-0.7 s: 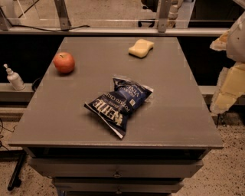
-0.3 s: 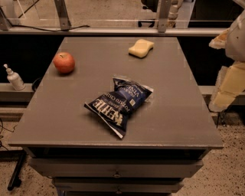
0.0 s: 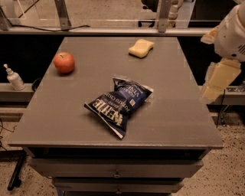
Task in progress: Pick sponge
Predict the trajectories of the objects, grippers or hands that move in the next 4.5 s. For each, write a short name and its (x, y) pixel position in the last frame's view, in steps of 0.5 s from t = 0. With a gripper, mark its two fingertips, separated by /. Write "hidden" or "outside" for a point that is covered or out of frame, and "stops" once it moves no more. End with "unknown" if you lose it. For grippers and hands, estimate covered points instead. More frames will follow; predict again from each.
robot gripper with yellow fingers: (204, 101)/(202, 40) (187, 82)/(190, 29) (173, 69)/(182, 26) (162, 61)/(174, 29) (153, 58)/(166, 34) (141, 56)/(151, 38) (134, 55)/(142, 40) (133, 54)/(137, 42) (135, 52)/(136, 43) (136, 51)/(137, 42)

